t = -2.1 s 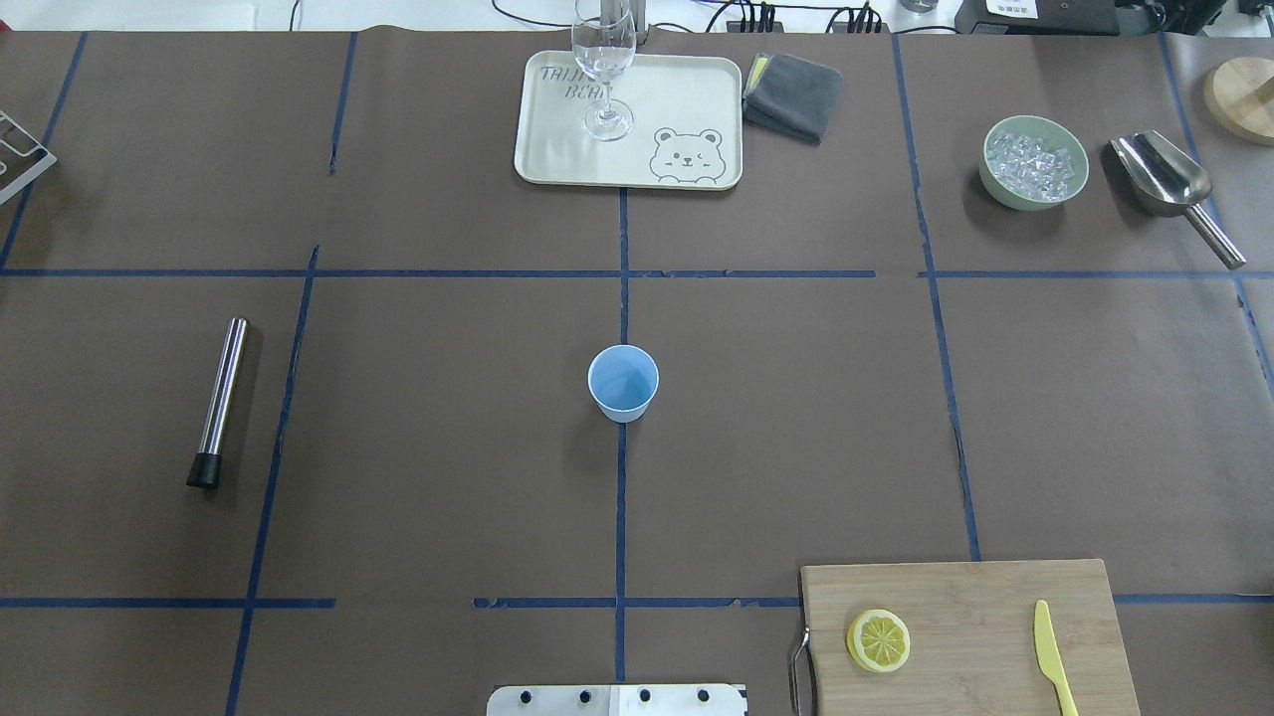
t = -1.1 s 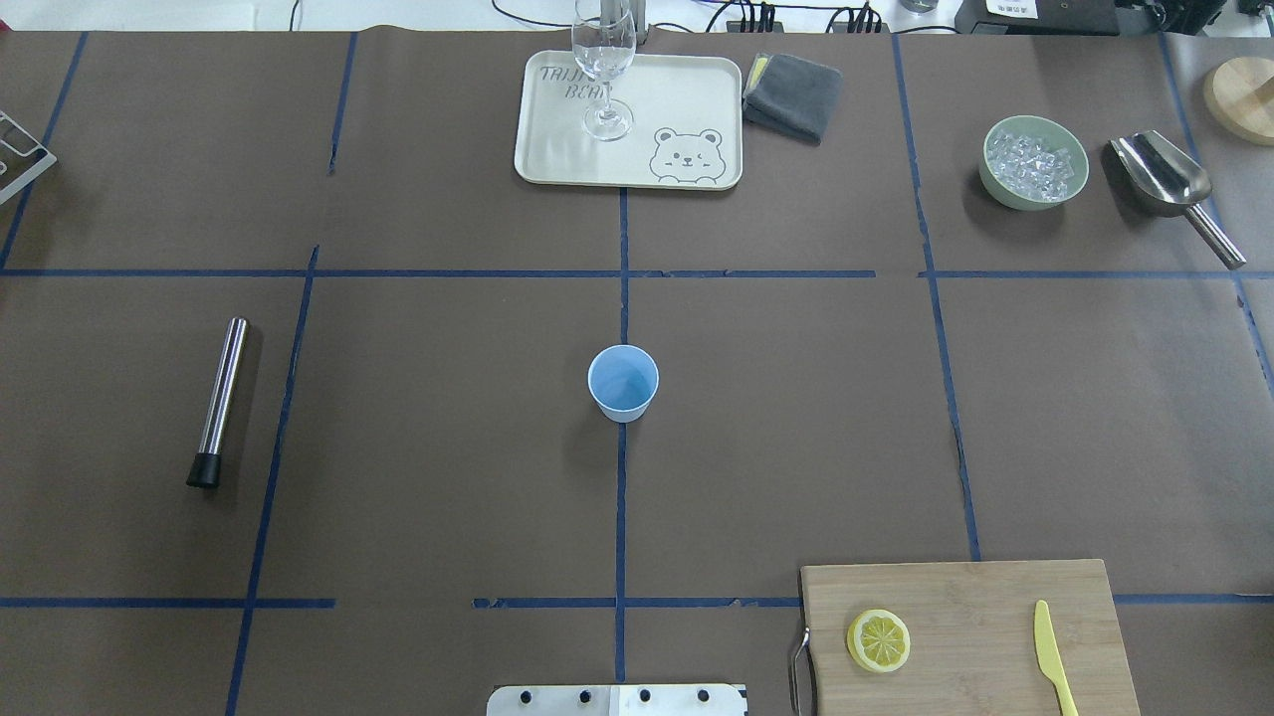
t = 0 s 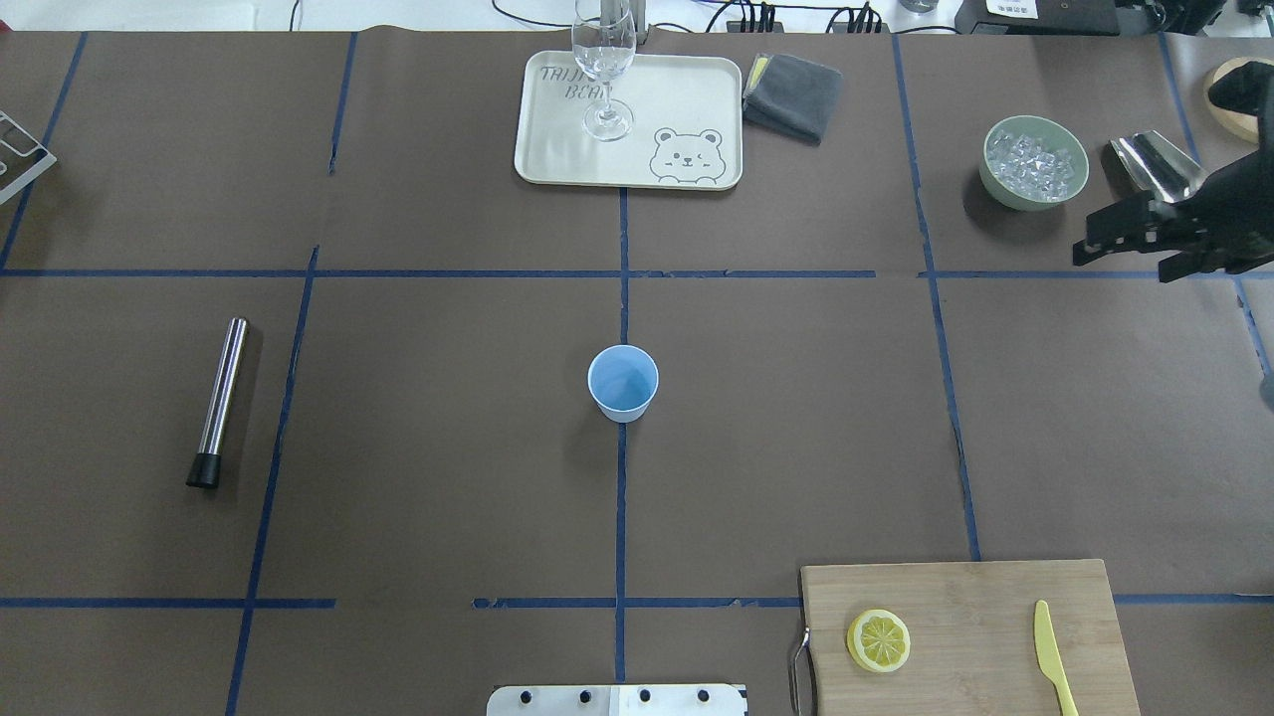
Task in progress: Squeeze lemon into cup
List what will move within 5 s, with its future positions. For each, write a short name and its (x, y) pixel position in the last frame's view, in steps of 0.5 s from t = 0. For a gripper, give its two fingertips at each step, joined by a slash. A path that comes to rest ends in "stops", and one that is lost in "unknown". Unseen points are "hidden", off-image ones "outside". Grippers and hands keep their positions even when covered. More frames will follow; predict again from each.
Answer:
robot's right gripper: (1075, 261)/(1155, 275) (957, 358)/(1039, 371) (904, 474)/(989, 478) (859, 563)/(945, 565) (822, 596)/(904, 594) (829, 600)/(911, 598) (832, 615)/(913, 611) (831, 628)/(913, 623) (832, 632)/(913, 626) (836, 632)/(908, 628) (845, 630)/(896, 627)

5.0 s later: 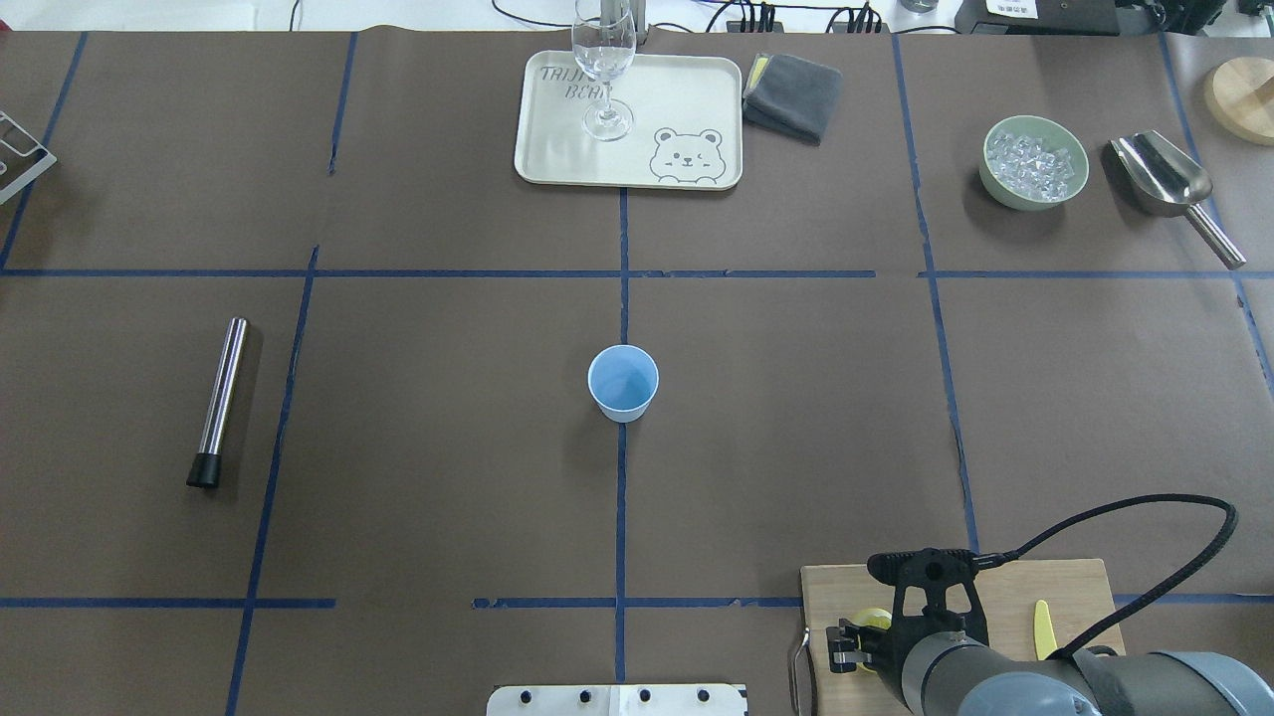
yellow lemon slice: (878, 638) (878, 636) (882, 633) (880, 583) (844, 479) (764, 402) (665, 360) (628, 363) (622, 383) stops
robot's right gripper: (845, 630)/(896, 627) (848, 629)/(891, 626) (858, 624)/(894, 622) (855, 558)/(890, 559) (819, 459)/(856, 466) (732, 374)/(769, 381) (639, 338)/(675, 346) (608, 353)/(647, 361) (607, 373)/(646, 380) (605, 363)/(643, 369) (597, 359)/(655, 368)

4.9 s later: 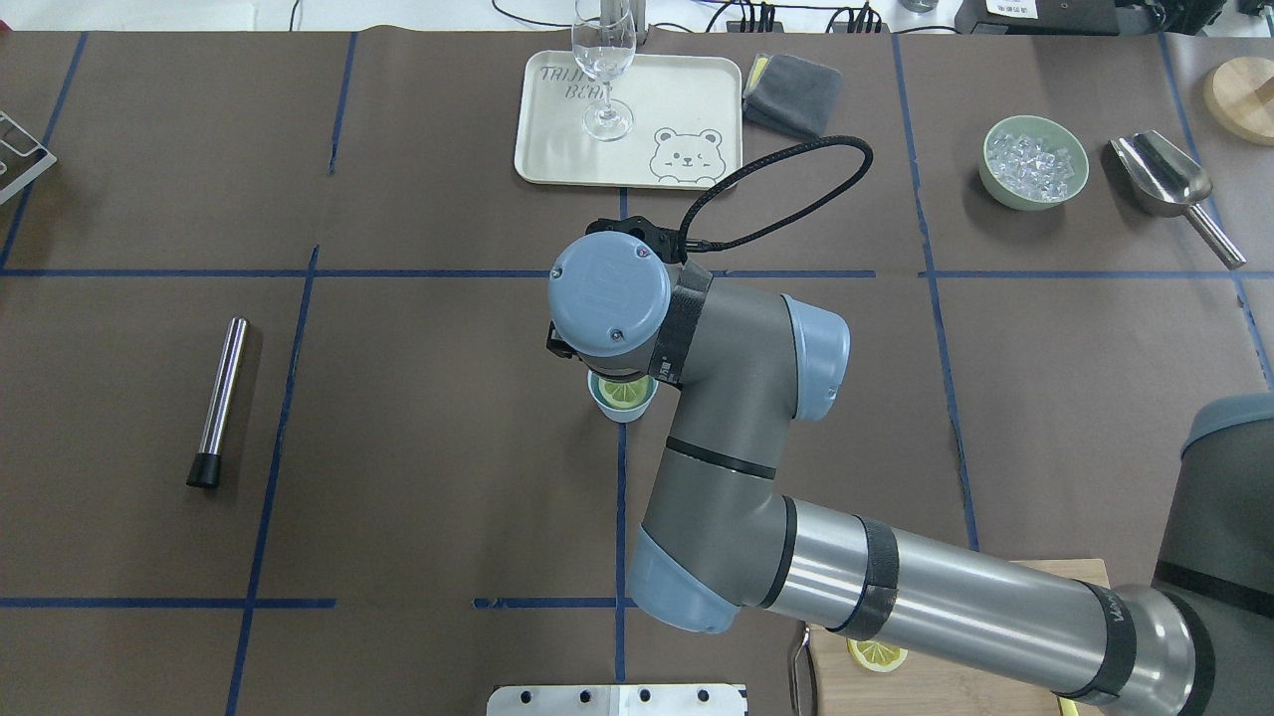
robot's left gripper: outside outside outside/(62, 243) (76, 274)/(145, 287) (108, 288)/(183, 298) (147, 345)/(219, 357) (177, 374)/(245, 389) (189, 372)/(256, 386) (188, 374)/(256, 385) (189, 375)/(255, 385) (208, 381)/(244, 387)
robot's right gripper: (601, 360)/(652, 368) (584, 352)/(663, 365) (691, 299)/(774, 307) (883, 228)/(966, 223) (1059, 206)/(1141, 196) (1140, 214)/(1217, 203) (1150, 211)/(1227, 200) stops

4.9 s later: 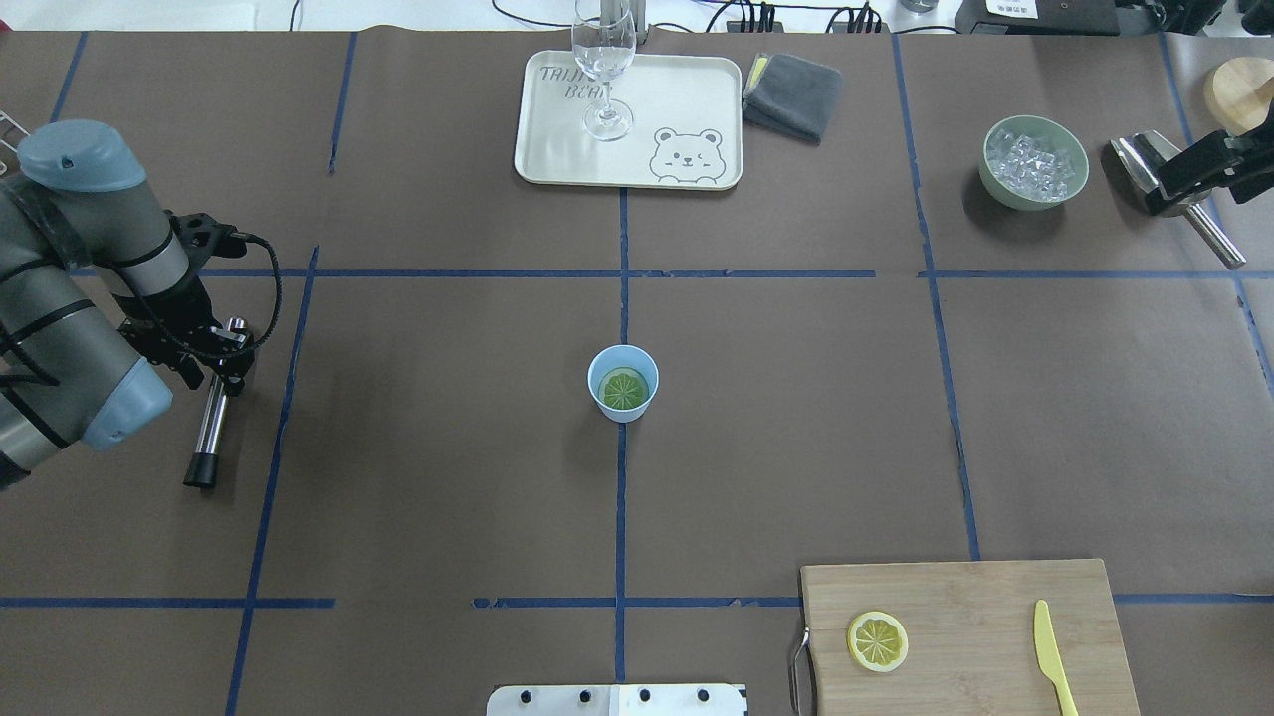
steel muddler with black tip: (217, 402) (208, 389) (180, 327) (190, 203) (264, 134) (332, 129) (431, 109) (476, 98) (517, 137) (566, 236) (589, 271)
robot's left gripper: (203, 380)/(247, 387) (215, 373)/(236, 376) (172, 287)/(195, 292) (182, 170)/(210, 176) (246, 110)/(276, 114) (345, 112)/(373, 117) (421, 93)/(448, 98) (478, 77)/(505, 82) (521, 138)/(550, 144) (552, 218)/(580, 226) (574, 246)/(601, 254)
robot's right gripper: (1150, 210)/(1228, 199) (1150, 209)/(1227, 199) (1150, 209)/(1227, 198) (1150, 211)/(1228, 201) (1150, 212)/(1228, 203) (1152, 216)/(1230, 207) (1160, 218)/(1238, 210) outside outside outside outside

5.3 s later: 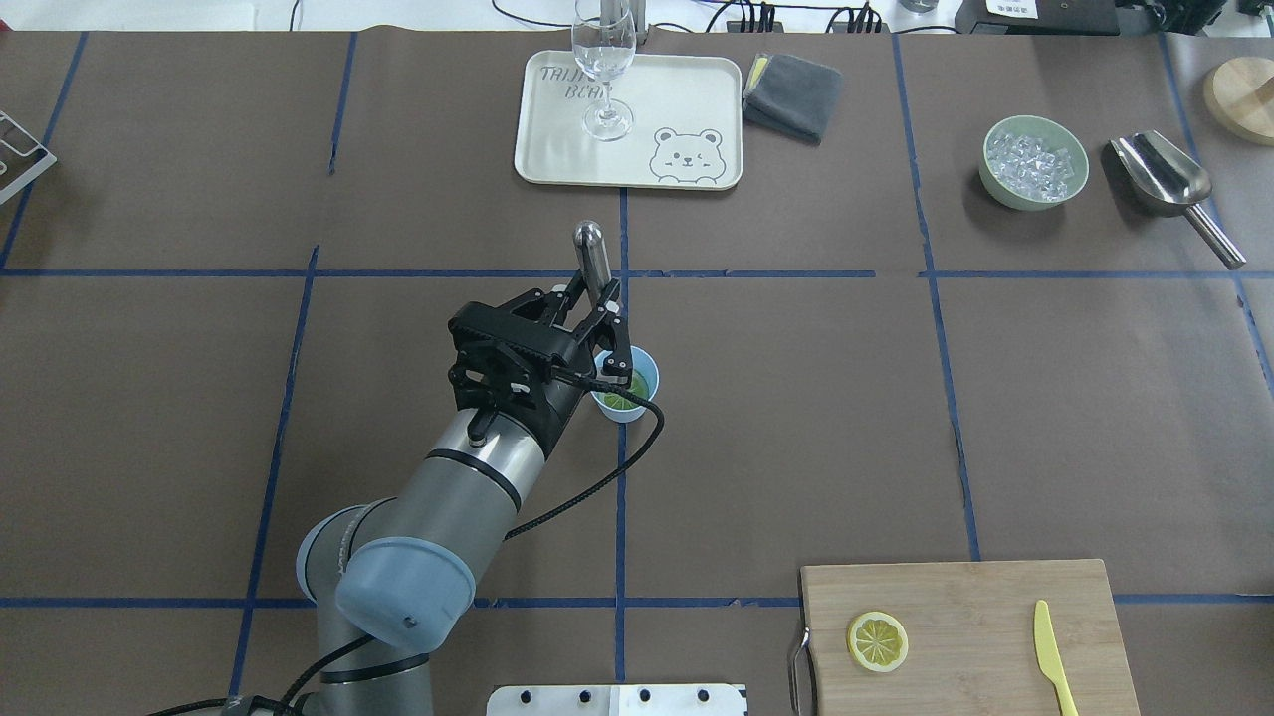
steel muddler with black tip: (603, 294) (612, 321) (618, 335) (619, 341) (620, 347) (621, 350) (630, 338) (638, 316) (607, 292) (495, 284) (386, 276)
robot's left gripper: (589, 267)/(615, 276) (601, 299)/(626, 308) (608, 311)/(632, 320) (608, 319)/(632, 328) (612, 324)/(635, 334) (611, 330)/(635, 339) (624, 319)/(648, 330) (633, 284)/(659, 300) (598, 267)/(619, 285) (488, 274)/(504, 293) (364, 254)/(383, 264)

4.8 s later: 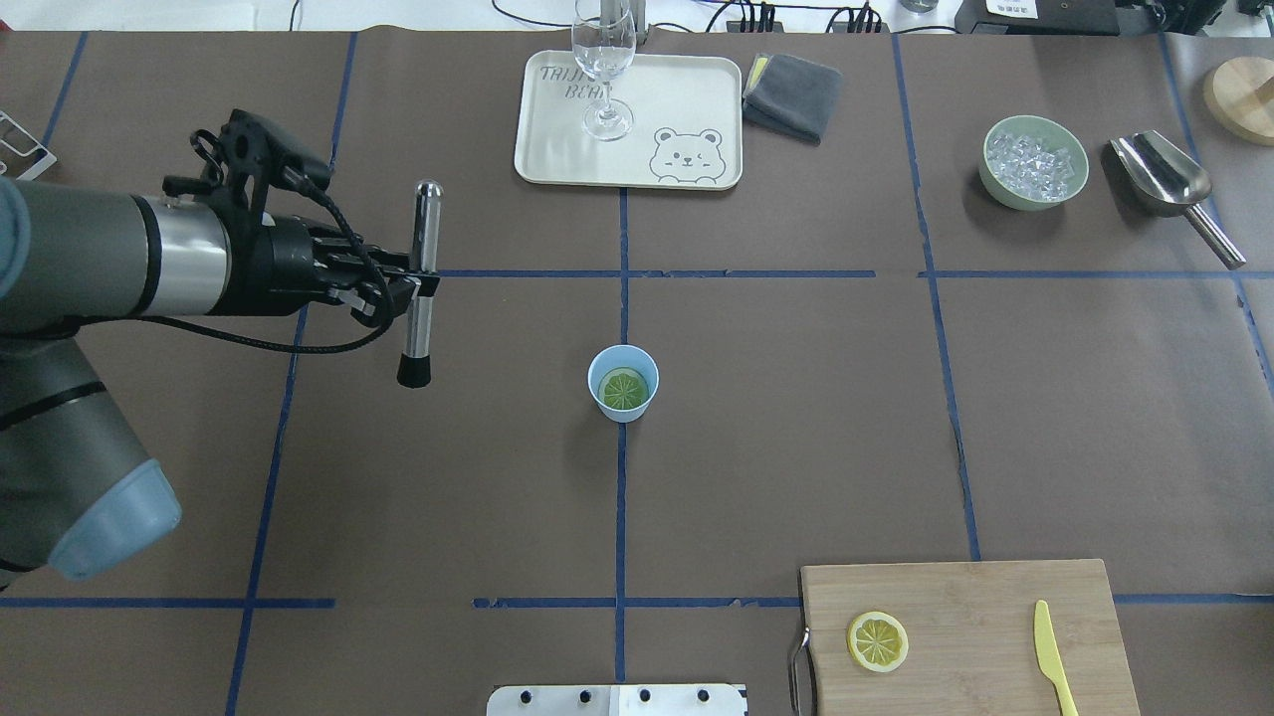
steel muddler with black tip: (420, 284) (338, 285) (260, 320) (193, 362) (153, 376) (148, 380) (162, 392) (166, 395) stops
robot's left gripper: (422, 263)/(439, 278) (302, 272)/(323, 279) (211, 324)/(235, 327) (178, 352)/(204, 355) (154, 356)/(177, 362) (157, 358)/(180, 364) (163, 374)/(186, 378) (166, 378)/(190, 380) (156, 373)/(209, 378) (153, 355)/(230, 364) (165, 253)/(244, 261)

